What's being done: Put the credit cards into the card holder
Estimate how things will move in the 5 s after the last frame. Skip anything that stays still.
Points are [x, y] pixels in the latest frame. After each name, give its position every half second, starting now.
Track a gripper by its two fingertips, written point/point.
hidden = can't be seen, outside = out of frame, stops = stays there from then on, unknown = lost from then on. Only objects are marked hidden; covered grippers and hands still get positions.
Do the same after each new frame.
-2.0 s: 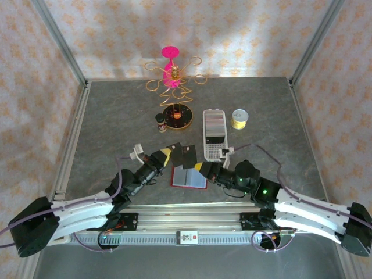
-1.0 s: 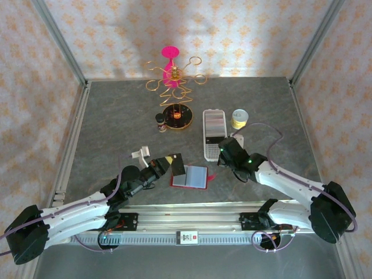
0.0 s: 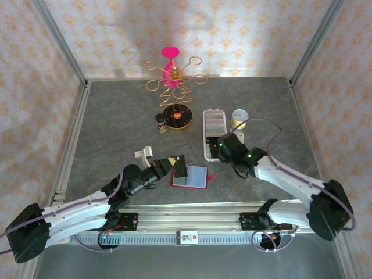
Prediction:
black credit card: [180, 166] [185, 166] [183, 163] [183, 163] [188, 170] [191, 175] [191, 176] [190, 176] [188, 176] stops
robot's left gripper: [174, 160]/[174, 160] [181, 157]/[181, 157] [177, 155]/[177, 154] [178, 155]/[178, 155] [174, 159]/[176, 156] [166, 174]/[171, 172] [167, 176]/[173, 175] [170, 176]/[173, 175] [171, 176]/[173, 175] [172, 177]/[175, 177] [174, 178]/[176, 177]
robot's right gripper: [224, 152]/[231, 153] [193, 162]/[200, 164] [195, 157]/[198, 159] [188, 161]/[190, 162] [192, 166]/[192, 166] [196, 176]/[196, 176] [195, 174]/[196, 174] [194, 175]/[194, 175] [191, 175]/[191, 175] [189, 173]/[192, 174] [194, 174]/[194, 174]

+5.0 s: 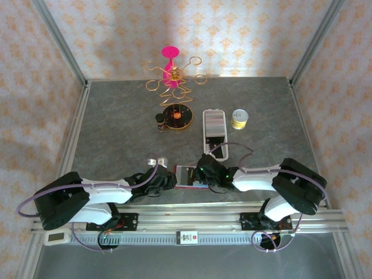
black credit card: [187, 177] [184, 176] [184, 176] [181, 176] stops
robot's right gripper: [194, 174]/[194, 174] [185, 174]/[185, 174] [193, 174]/[193, 174] [187, 174]/[187, 174] [195, 175]/[200, 176] [194, 176]/[200, 177] [197, 175]/[203, 176] [193, 176]/[199, 177] [189, 176]/[197, 177] [185, 175]/[192, 176] [179, 174]/[187, 176]

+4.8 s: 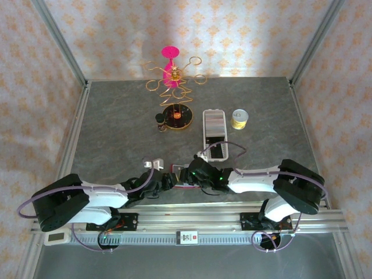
robot's left gripper: [172, 178]/[176, 177] [163, 177]/[172, 173] [147, 175]/[155, 170] [143, 175]/[151, 169] [152, 171]/[160, 168] [162, 173]/[168, 170] [165, 173]/[170, 172] [165, 173]/[170, 172] [165, 174]/[169, 173] [159, 177]/[164, 175] [159, 173]/[166, 171]
robot's right gripper: [182, 175]/[189, 176] [176, 171]/[183, 173] [168, 172]/[175, 173] [154, 160]/[160, 161] [183, 167]/[191, 169] [189, 174]/[198, 176] [185, 173]/[194, 175] [182, 172]/[191, 174] [170, 168]/[179, 171] [166, 165]/[175, 168] [172, 152]/[181, 152]

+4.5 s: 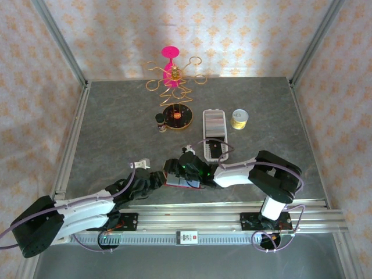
black credit card: [215, 140] [215, 140] [215, 140] [215, 140] [215, 140] [215, 140] hidden hidden [214, 139] [199, 152] [196, 159]
robot's left gripper: [159, 177]/[164, 175] [159, 173]/[166, 171] [162, 169]/[171, 167] [164, 174]/[173, 173] [167, 174]/[174, 174] [168, 174]/[173, 174] [168, 175]/[174, 174] [169, 175]/[174, 175] [169, 177]/[176, 177] [162, 178]/[173, 177] [162, 173]/[174, 173]
robot's right gripper: [166, 165]/[175, 168] [171, 152]/[181, 153] [194, 140]/[207, 124] [217, 143]/[219, 126] [213, 140]/[213, 125] [214, 139]/[213, 130] [214, 136]/[214, 133] [215, 135]/[215, 135] [212, 131]/[212, 131] [202, 150]/[202, 150] [198, 164]/[198, 164]

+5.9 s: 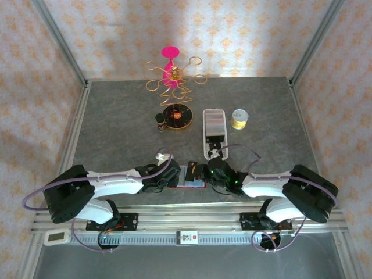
black credit card: [191, 171] [190, 172] [189, 174] [187, 175] [186, 176] [183, 176] [181, 177] [180, 177] [177, 177] stops
robot's right gripper: [194, 169]/[194, 169] [191, 170]/[191, 170] [191, 172]/[191, 172] [190, 174]/[190, 174] [187, 173]/[187, 173] [186, 175]/[186, 175] [184, 175]/[188, 175] [186, 176]/[187, 176] [182, 175]/[182, 175] [184, 171]/[186, 171] [193, 177]/[198, 178]

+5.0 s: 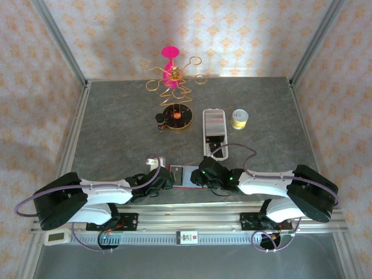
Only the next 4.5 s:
robot's left gripper: [169, 177]/[173, 176] [169, 177]/[173, 176] [168, 178]/[173, 177] [161, 180]/[168, 179] [156, 178]/[163, 176] [160, 173]/[170, 172] [162, 172]/[173, 171] [161, 176]/[173, 175] [162, 177]/[173, 176] [163, 177]/[174, 176]
robot's right gripper: [193, 177]/[198, 178] [190, 177]/[194, 178] [181, 173]/[186, 174] [171, 172]/[177, 174] [172, 165]/[179, 167] [198, 140]/[205, 132] [219, 145]/[220, 133] [215, 141]/[214, 128] [215, 137]/[214, 131] [215, 135]/[215, 134]

